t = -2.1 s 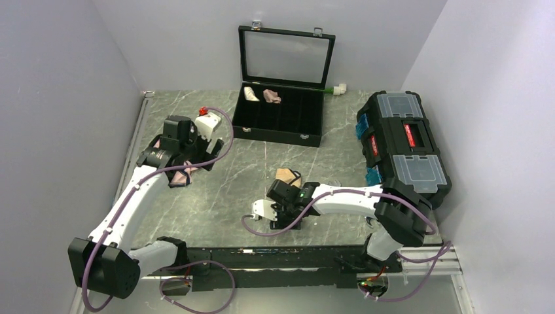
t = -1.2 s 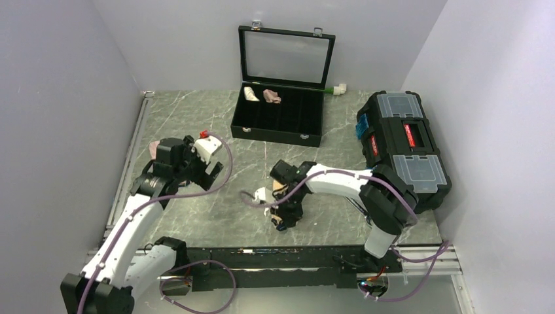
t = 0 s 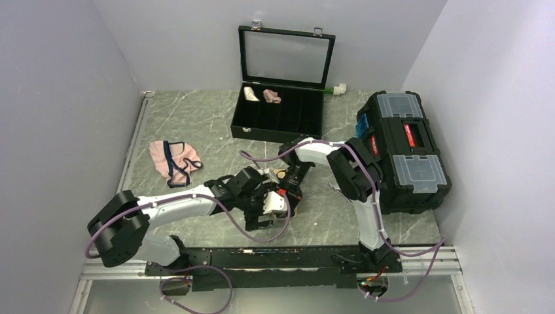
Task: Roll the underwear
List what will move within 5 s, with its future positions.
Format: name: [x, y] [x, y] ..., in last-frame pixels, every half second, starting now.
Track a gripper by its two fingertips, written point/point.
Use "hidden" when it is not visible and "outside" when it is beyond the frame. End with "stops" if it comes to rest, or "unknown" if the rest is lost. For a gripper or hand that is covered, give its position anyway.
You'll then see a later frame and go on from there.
robot's left gripper: [268, 202]/[266, 227] [278, 201]/[278, 222] [273, 208]/[274, 228] [279, 203]/[280, 222] [281, 208]/[281, 222] [284, 212]/[284, 219] [285, 214]/[285, 214] [281, 212]/[281, 212] [281, 210]/[281, 210] [285, 207]/[285, 207] [285, 207]/[285, 207]
robot's right gripper: [287, 216]/[287, 215] [289, 215]/[289, 215] [288, 215]/[288, 215] [288, 216]/[288, 215] [288, 215]/[288, 215] [288, 215]/[288, 215] [290, 215]/[290, 214] [293, 204]/[293, 201] [308, 190]/[310, 186] [314, 189]/[318, 178] [300, 209]/[301, 197]

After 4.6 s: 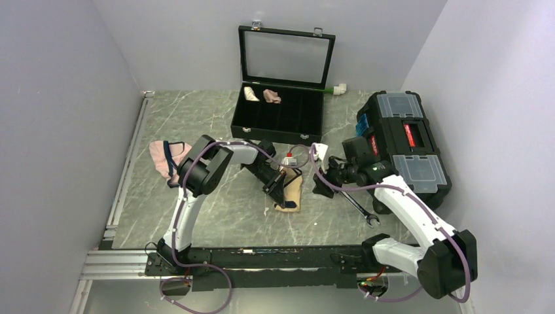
robot's left gripper: [285, 207]/[285, 207] [285, 207]/[285, 207] [285, 207]/[285, 207] [284, 207]/[284, 207] [282, 206]/[283, 206] [272, 200]/[275, 200] [252, 187]/[255, 190] [235, 175]/[241, 185] [265, 189]/[267, 206] [280, 194]/[280, 212] [281, 193]/[281, 208]
robot's right gripper: [313, 191]/[317, 179] [297, 215]/[297, 203] [293, 216]/[292, 207] [291, 210]/[291, 207] [291, 208]/[291, 208] [292, 208]/[292, 208] [293, 207]/[293, 206] [289, 202]/[289, 202] stops

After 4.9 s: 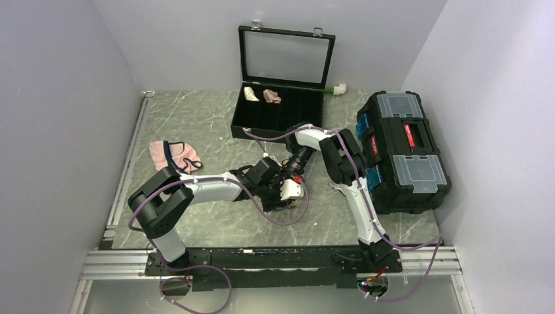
robot's left gripper: [281, 193]/[281, 208] [282, 195]/[281, 207] [278, 187]/[278, 204] [279, 196]/[278, 211] [280, 198]/[279, 210] [280, 203]/[280, 204] [283, 203]/[283, 204] [283, 201]/[283, 202] [282, 197]/[282, 197] stops
robot's right gripper: [288, 203]/[288, 203] [288, 203]/[289, 203] [289, 203]/[289, 203] [289, 203]/[289, 203] [289, 203]/[289, 203] [289, 204]/[289, 204] [291, 197]/[292, 195] [308, 181]/[309, 178] [316, 178]/[319, 172] [301, 199]/[303, 189] [293, 202]/[293, 193]

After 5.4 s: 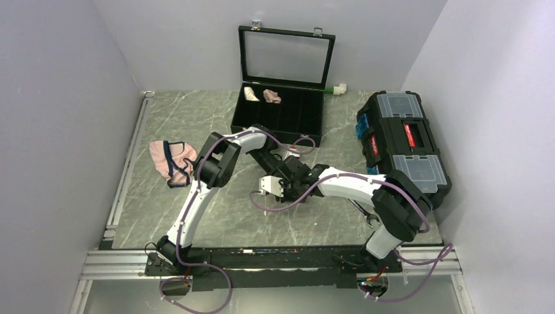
robot's left gripper: [284, 197]/[284, 197] [284, 198]/[284, 198] [281, 198]/[282, 198] [268, 196]/[272, 197] [246, 184]/[250, 188] [270, 187]/[272, 198] [286, 193]/[286, 204] [287, 198]/[287, 199] stops
robot's right gripper: [292, 199]/[292, 194] [292, 199]/[291, 196] [292, 200]/[292, 197] [293, 201]/[293, 199] [294, 198]/[294, 197] [295, 198]/[295, 198] [295, 199]/[296, 199] [296, 199]/[296, 199] [297, 192]/[298, 190] [315, 182]/[317, 178] [315, 188]/[319, 179]

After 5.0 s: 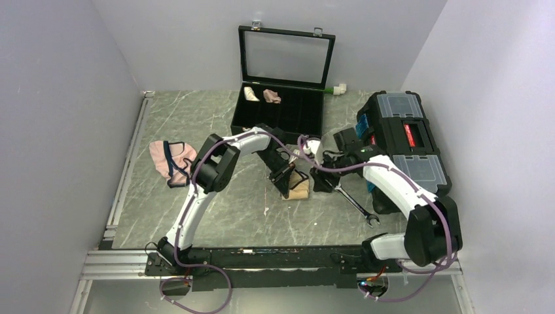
robot's left gripper: [288, 198]/[288, 198] [287, 204]/[287, 204] [287, 204]/[287, 204] [287, 205]/[287, 205] [280, 200]/[282, 200] [262, 192]/[265, 193] [231, 168]/[236, 171] [243, 169]/[248, 180] [281, 192]/[281, 205] [288, 191]/[287, 204] [289, 196]/[289, 200]
robot's right gripper: [314, 190]/[317, 180] [302, 201]/[304, 188] [296, 206]/[297, 194] [296, 205]/[296, 202] [295, 205]/[295, 203] [297, 208]/[297, 205] [294, 201]/[294, 200] stops

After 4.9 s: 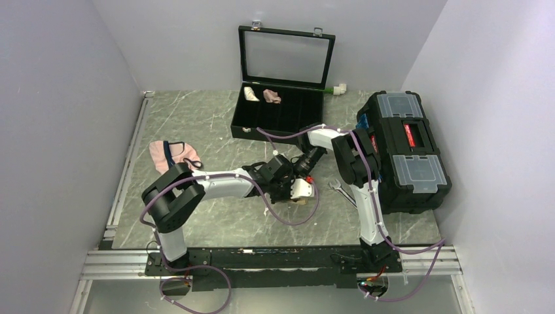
robot's left gripper: [289, 196]/[289, 200] [290, 196]/[289, 200] [289, 195]/[289, 198] [291, 193]/[291, 195] [292, 196]/[292, 196] [291, 197]/[292, 197] [290, 198]/[291, 198] [282, 196]/[284, 197] [259, 190]/[261, 192] [247, 178]/[250, 185] [282, 187]/[282, 200]
robot's right gripper: [294, 201]/[294, 200] [297, 197]/[298, 194] [315, 173]/[318, 167] [318, 179]/[322, 169] [303, 198]/[305, 186] [299, 202]/[300, 192] [298, 200]/[299, 196] [297, 201]/[297, 198] [297, 200]/[297, 197] [296, 198]/[296, 197] [295, 203]/[295, 202]

